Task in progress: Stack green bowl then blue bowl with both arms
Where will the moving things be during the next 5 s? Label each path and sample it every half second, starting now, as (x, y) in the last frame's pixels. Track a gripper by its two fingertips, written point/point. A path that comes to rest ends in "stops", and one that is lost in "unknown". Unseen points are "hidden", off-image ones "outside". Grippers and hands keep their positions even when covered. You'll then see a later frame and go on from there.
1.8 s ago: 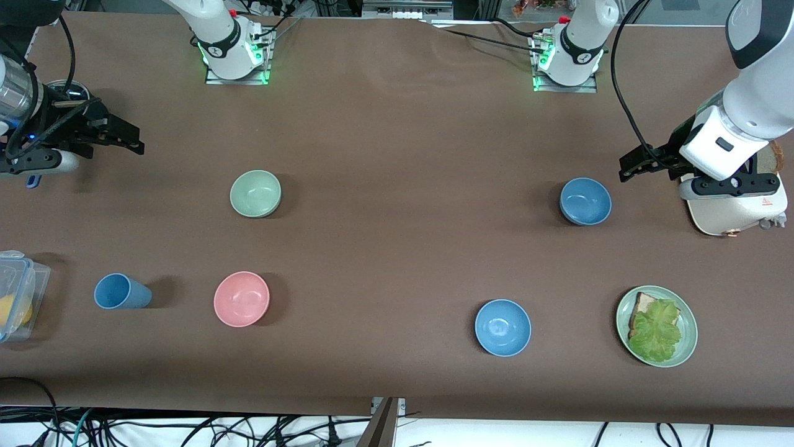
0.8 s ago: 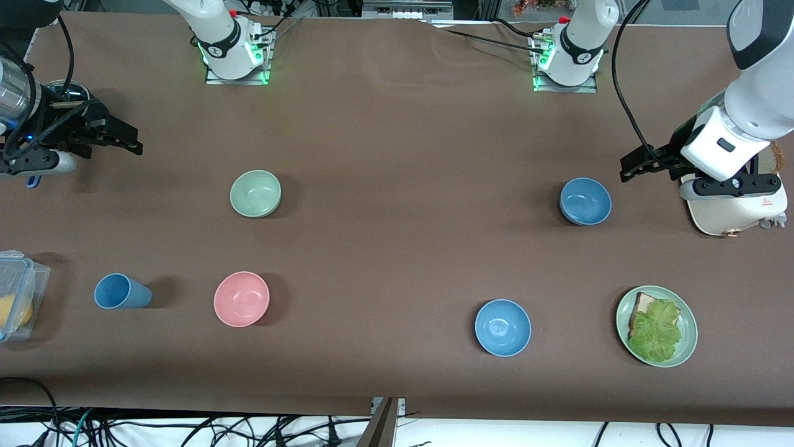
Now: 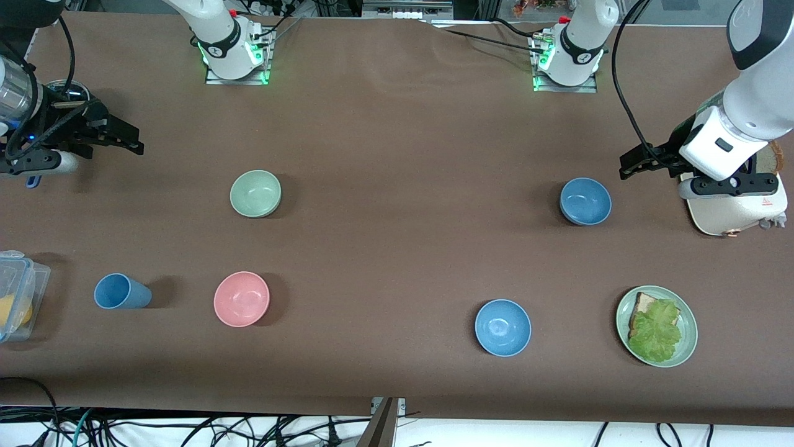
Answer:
green bowl: (256, 194) (256, 194) (256, 194) (256, 194) (256, 194) (256, 194) (256, 194) (260, 195) (299, 198) (360, 202) (410, 205)
robot's right gripper: (94, 154)/(141, 150) (97, 155)/(143, 151) (101, 156)/(147, 152) (105, 157)/(150, 153) (126, 178)/(168, 174) (190, 194)/(224, 190) (213, 203)/(244, 199) (234, 202)/(249, 201) (254, 200)/(256, 199) (337, 198)/(339, 198) (389, 202)/(390, 203)

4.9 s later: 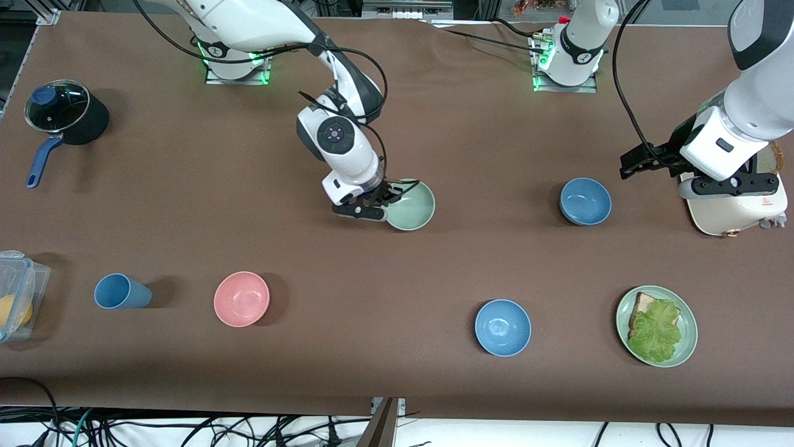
blue bowl: (586, 201) (586, 201) (586, 201) (586, 201) (586, 201) (586, 201) (586, 201) (583, 202) (565, 203) (487, 204) (428, 207)
robot's left gripper: (622, 174)/(666, 172) (623, 174)/(667, 172) (622, 175)/(666, 172) (629, 199)/(669, 196) (597, 212)/(631, 217) (588, 211)/(619, 223) (590, 210)/(608, 218) (598, 215)/(600, 216) (589, 219)/(591, 220) (493, 211)/(495, 211) (451, 212)/(453, 212)
robot's right gripper: (384, 202)/(385, 202) (390, 205)/(397, 206) (349, 211)/(380, 218) (238, 215)/(276, 224) (177, 191)/(217, 196) (135, 178)/(177, 184) (134, 175)/(176, 180) (130, 178)/(173, 183) stops

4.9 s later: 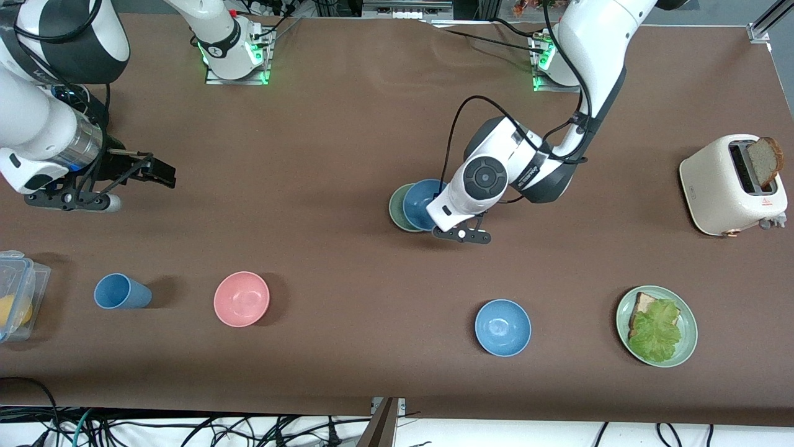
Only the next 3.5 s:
robot's left gripper: (451, 210)/(453, 210) (442, 209)/(444, 210) (437, 205)/(438, 205) (426, 208)/(447, 212) (469, 212)/(509, 213) (584, 191)/(630, 194) (629, 164)/(676, 168) (624, 159)/(670, 163)

